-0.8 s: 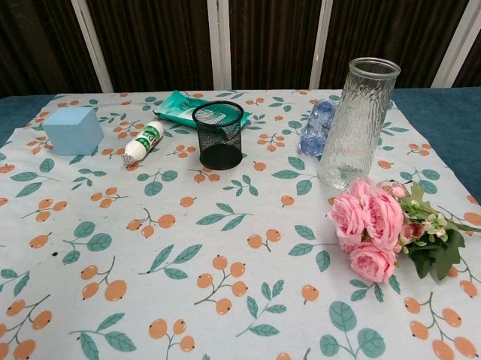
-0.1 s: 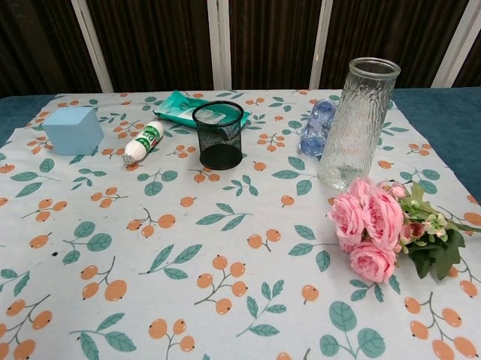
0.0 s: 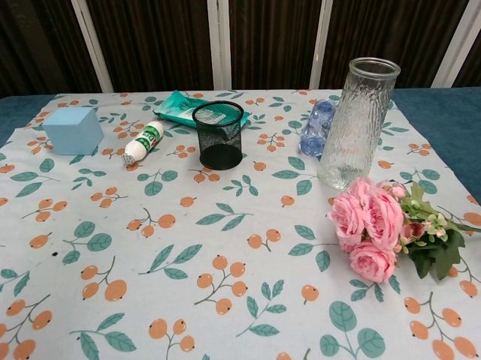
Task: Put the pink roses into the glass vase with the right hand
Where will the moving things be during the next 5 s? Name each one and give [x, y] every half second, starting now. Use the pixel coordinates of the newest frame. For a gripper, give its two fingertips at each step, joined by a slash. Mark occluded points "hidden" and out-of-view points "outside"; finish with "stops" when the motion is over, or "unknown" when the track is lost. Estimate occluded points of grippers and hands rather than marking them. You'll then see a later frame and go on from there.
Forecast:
pink rose bouquet: [394, 229] [394, 229] [394, 229] [398, 245] hidden hidden [387, 11] [380, 25] [402, 25] [417, 16] [410, 24]
orange-tipped robot gripper: outside [417, 148]/[473, 242] [372, 182]/[422, 264] [378, 228]/[389, 260] outside outside outside outside outside outside [400, 0]/[395, 0]

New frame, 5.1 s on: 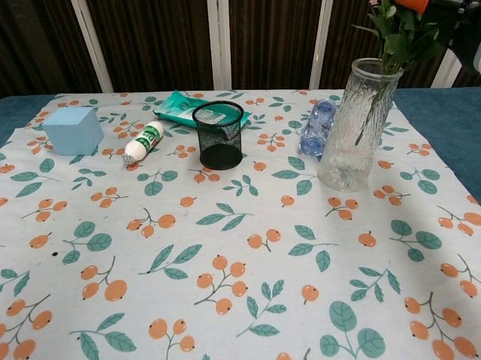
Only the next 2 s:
pink rose bouquet: [408, 25] [388, 25] [380, 29] [377, 33] [386, 38]
orange-tipped robot gripper: [400, 0]/[395, 0] [370, 0]/[364, 1] [365, 16]/[357, 22] [373, 15]/[362, 30] [428, 33]/[413, 76]

